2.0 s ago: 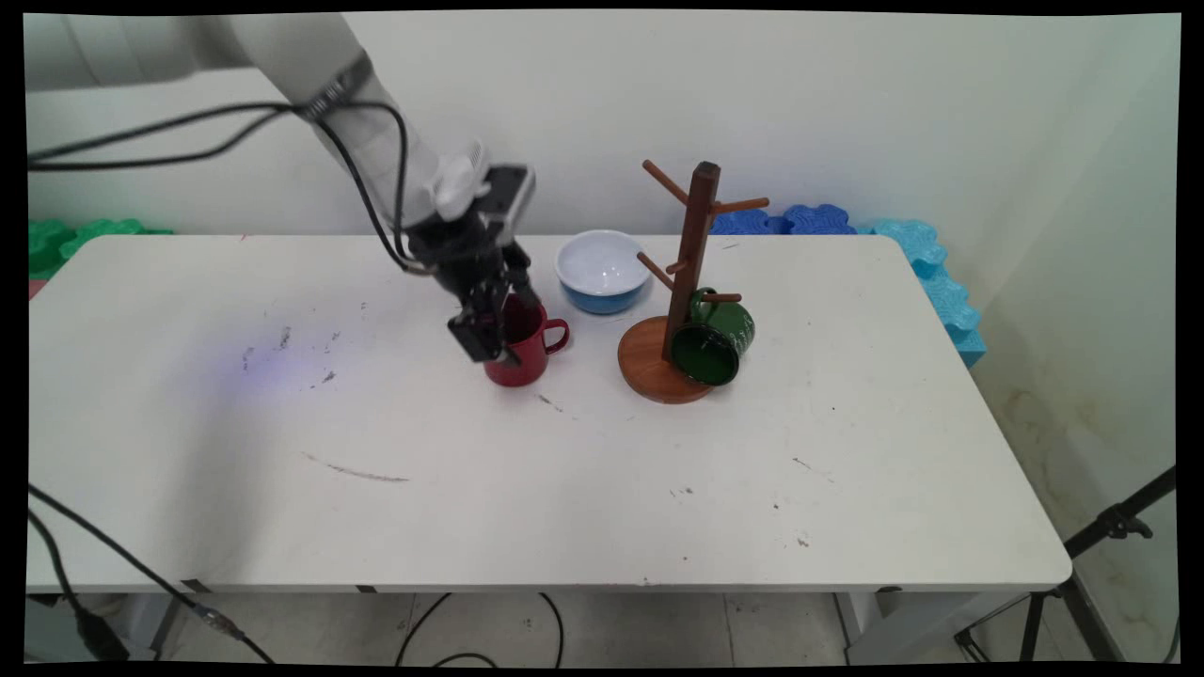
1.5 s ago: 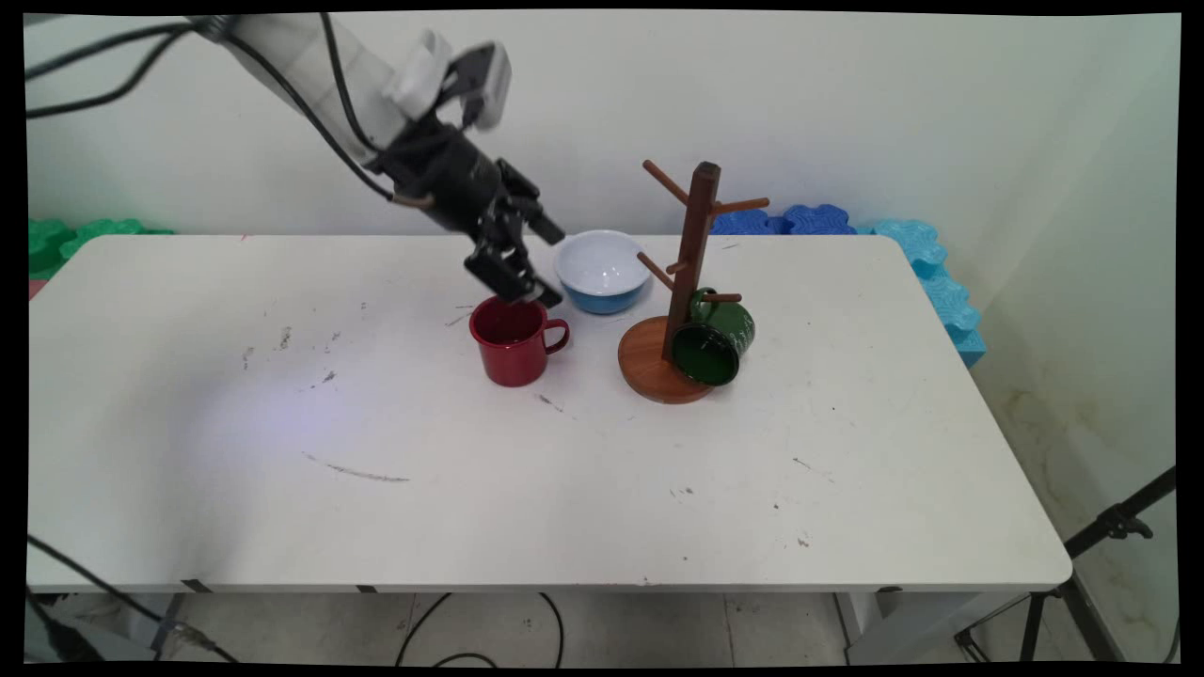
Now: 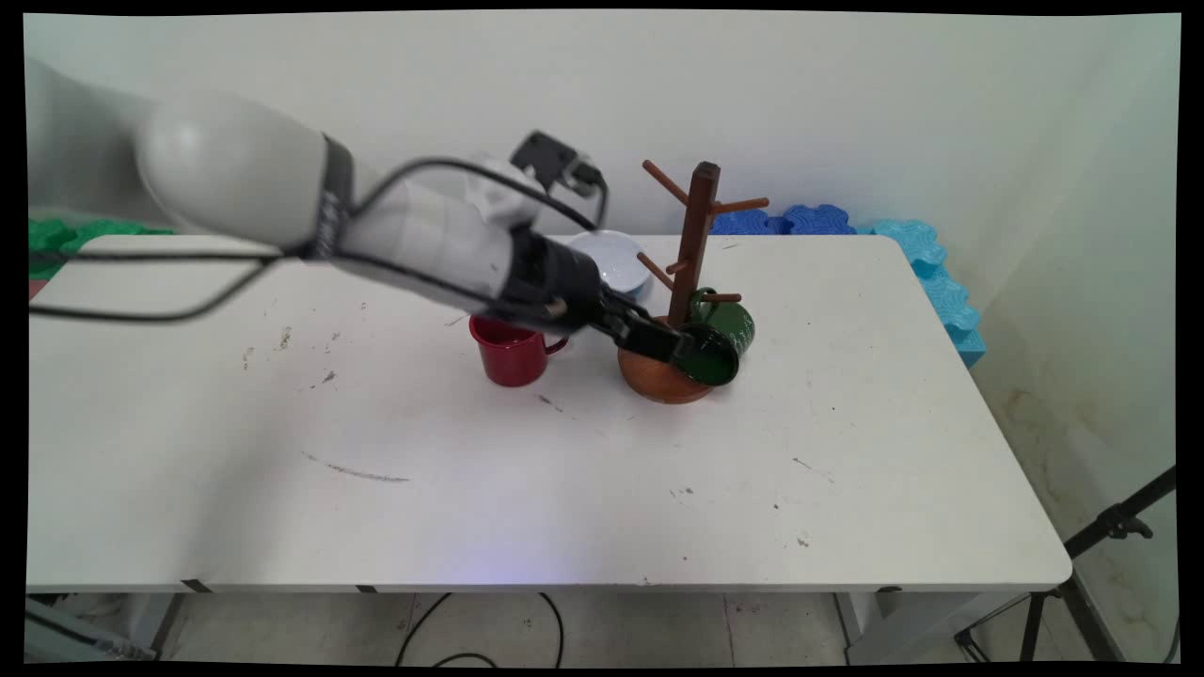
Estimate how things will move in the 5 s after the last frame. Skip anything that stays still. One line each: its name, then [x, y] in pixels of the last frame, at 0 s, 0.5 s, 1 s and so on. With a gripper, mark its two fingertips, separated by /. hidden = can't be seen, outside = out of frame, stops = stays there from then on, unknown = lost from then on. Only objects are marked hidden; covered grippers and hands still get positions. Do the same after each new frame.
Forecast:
green mug: [713, 340] [713, 340] [713, 340] [713, 340] [713, 340] [715, 338] [732, 335] [745, 338] [756, 342] [762, 348] [769, 355]
gripper: [705, 363]/[690, 338] [727, 371]/[690, 342] [749, 379]/[690, 345] [760, 379]/[694, 347] [764, 374]/[701, 348] [752, 370]/[713, 349] [745, 364]/[727, 350] [747, 364]/[735, 353] [754, 370]/[743, 357] [759, 378]/[748, 365] [763, 386]/[754, 373]

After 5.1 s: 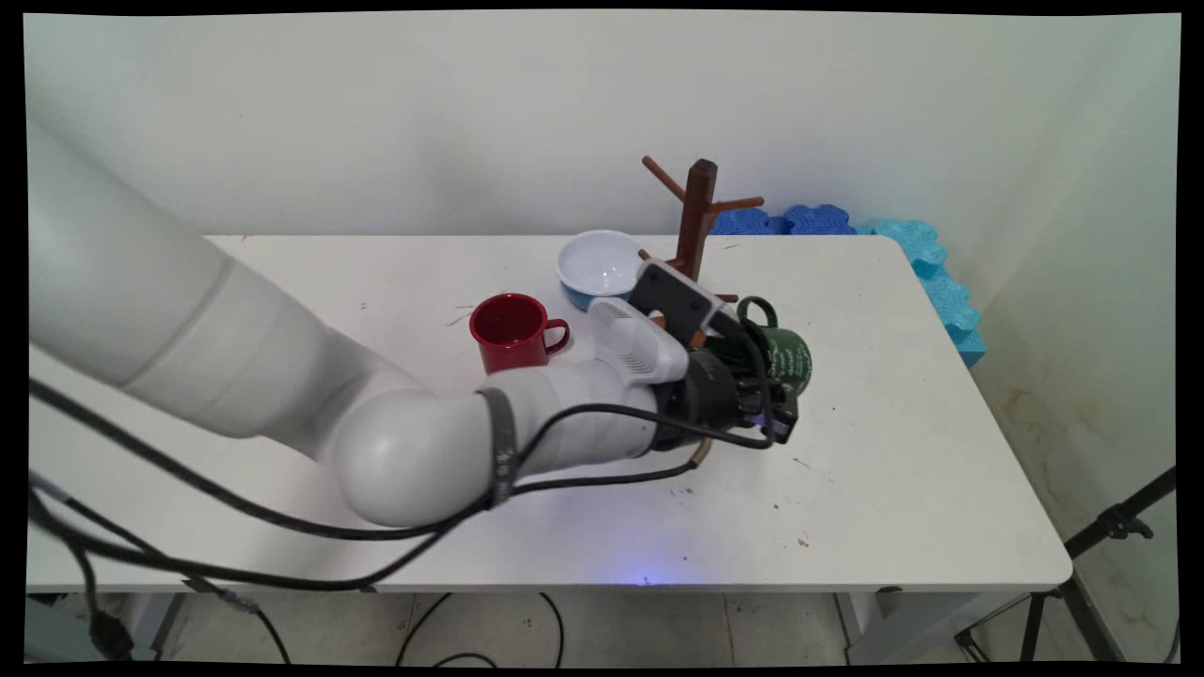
green mug: [769, 355] [718, 358] [653, 374] [575, 391] [521, 389] [496, 387] [500, 387] [515, 400] [520, 407] stops
gripper: [764, 387]/[754, 374] [708, 394]/[705, 377] [641, 410]/[640, 393] [562, 425]/[563, 409] [504, 422]/[509, 406] [477, 419]/[484, 402] [484, 418]/[491, 401] [496, 430]/[503, 413] [501, 437]/[508, 420] stops

